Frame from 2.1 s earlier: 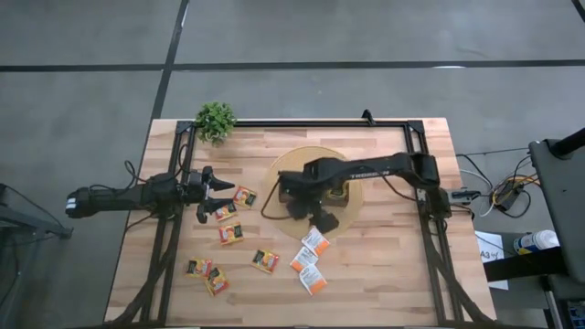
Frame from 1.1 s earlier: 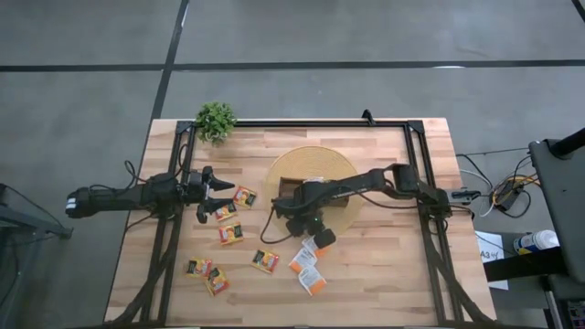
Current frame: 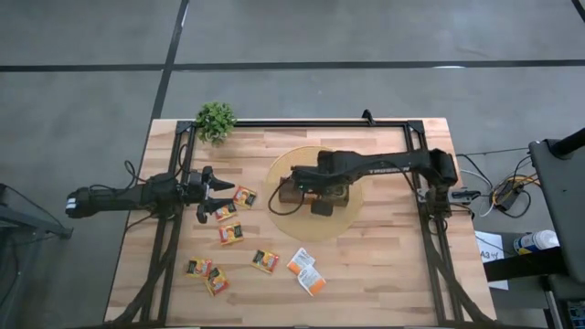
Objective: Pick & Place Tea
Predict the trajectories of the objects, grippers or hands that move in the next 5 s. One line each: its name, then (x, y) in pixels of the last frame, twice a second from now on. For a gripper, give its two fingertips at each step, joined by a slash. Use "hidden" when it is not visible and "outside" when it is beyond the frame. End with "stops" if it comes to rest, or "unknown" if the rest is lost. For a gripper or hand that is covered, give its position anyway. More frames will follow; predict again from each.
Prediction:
robot's right gripper: (319, 187)/(319, 187) (319, 178)/(319, 178) (321, 189)/(321, 189) (319, 190)/(320, 187) (315, 201)/(318, 189) (303, 251)/(298, 239) (299, 278)/(292, 266) (304, 287)/(297, 277) (303, 283)/(298, 278) stops

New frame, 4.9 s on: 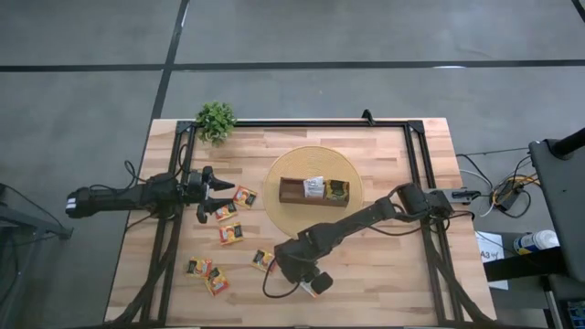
white and orange tea packet: (313, 282) (316, 285) (318, 291) hidden (316, 195) hidden hidden hidden hidden hidden (314, 185)
robot's right gripper: (301, 282)/(297, 278) (306, 286)/(303, 283) (310, 281)/(310, 281) (317, 249)/(317, 249) (320, 204)/(320, 204) (321, 182)/(321, 182) (315, 180)/(315, 180) (313, 183)/(313, 183) (309, 190)/(309, 190) (308, 188)/(308, 188) (303, 186)/(302, 177)

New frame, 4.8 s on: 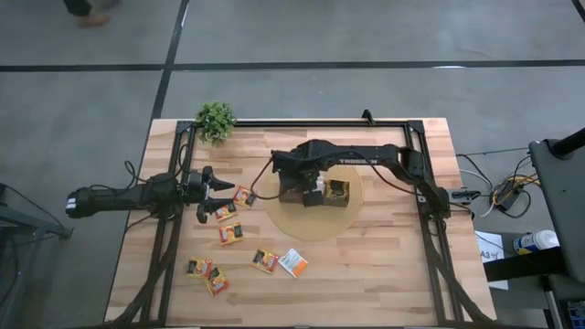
white and orange tea packet: (292, 263) (292, 263) (292, 263) (292, 263) (292, 263) (291, 260) (290, 251) hidden hidden hidden hidden
robot's right gripper: (304, 185)/(303, 182) (299, 204)/(294, 192) (292, 235)/(283, 225) (288, 254)/(280, 243) (290, 259)/(284, 248) (294, 254)/(291, 247) (290, 240)/(290, 240) (287, 220)/(287, 220) (317, 193)/(317, 193) (321, 180)/(321, 180) (320, 181)/(320, 181)

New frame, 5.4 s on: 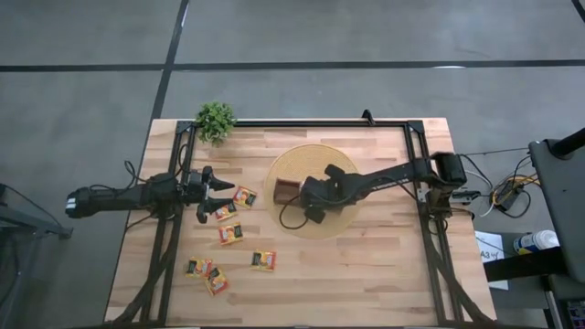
robot's right gripper: (315, 190)/(315, 190) (317, 201)/(317, 201) (316, 207)/(317, 200) (315, 197)/(317, 184) (313, 202)/(314, 190) (311, 200)/(314, 188) (306, 194)/(309, 182) (299, 195)/(302, 182) (306, 208)/(307, 195) (328, 180)/(328, 180) (365, 174)/(365, 174)

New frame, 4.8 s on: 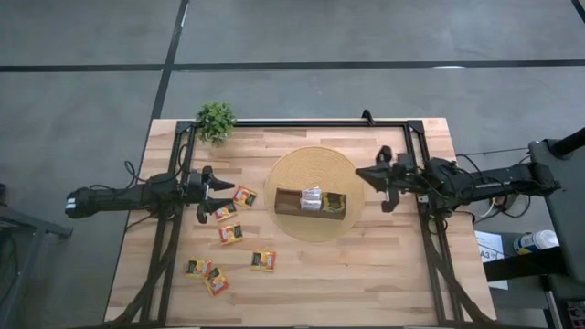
robot's left gripper: (234, 187)/(233, 200) (234, 187)/(233, 200) (234, 189)/(231, 193) (233, 186)/(231, 187) (231, 181)/(225, 179) (223, 161)/(216, 160) (234, 153)/(226, 150) (252, 201)/(256, 201) (220, 196)/(232, 197) (225, 190)/(238, 190) (230, 183)/(243, 184)
robot's right gripper: (355, 171)/(355, 171) (369, 180)/(369, 180) (373, 174)/(373, 174) (384, 172)/(384, 171) (370, 185)/(370, 185) stops

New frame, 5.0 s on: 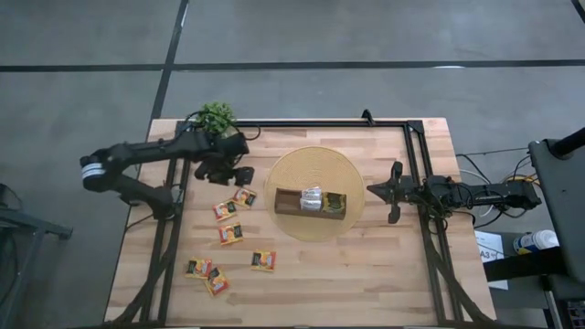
yellow and red tea packet: (244, 196) (244, 196) (244, 196) (244, 196) (244, 196) (267, 182) (278, 170) (285, 172) (288, 178) (291, 185) (291, 186)
robot's left gripper: (230, 183)/(243, 184) (232, 180)/(245, 185) (238, 188)/(250, 193) (238, 195)/(249, 199) (245, 195)/(246, 195) (268, 180)/(269, 179) (275, 168)/(275, 168) (284, 172)/(284, 171) (289, 182)/(288, 182) stops

